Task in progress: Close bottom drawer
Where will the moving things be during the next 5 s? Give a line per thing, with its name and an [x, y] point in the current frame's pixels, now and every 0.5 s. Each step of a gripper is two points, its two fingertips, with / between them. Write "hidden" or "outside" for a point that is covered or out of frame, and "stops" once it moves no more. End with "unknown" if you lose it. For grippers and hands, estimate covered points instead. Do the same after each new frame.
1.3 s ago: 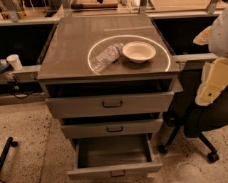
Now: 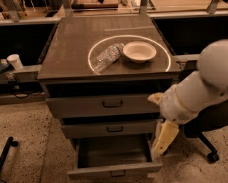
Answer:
white gripper with yellow fingers: [148, 99]/[154, 157] [146, 110]/[149, 164] [145, 122]/[145, 170] [142, 130]/[140, 175] [136, 134]/[132, 175] [132, 137]/[128, 179] [130, 141]/[126, 181] [129, 146]/[125, 182] [131, 148]/[128, 182] [132, 149]/[129, 182] [131, 153]/[129, 182]

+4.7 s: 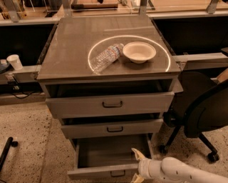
grey drawer with black handle: [114, 157] [114, 157] [114, 157] [114, 157] [114, 157] [114, 156] [114, 153] [114, 151] [114, 148] [113, 145] [113, 142]
white gripper with yellow fingers: [132, 149]/[129, 182] [131, 156]/[129, 180] [131, 165]/[130, 172] [133, 169]/[132, 171] [134, 171]/[134, 172] [133, 171]/[133, 172] [131, 168]/[131, 170] [129, 165]/[129, 166] [128, 160]/[128, 162] [128, 156]/[127, 161] [128, 150]/[126, 165]

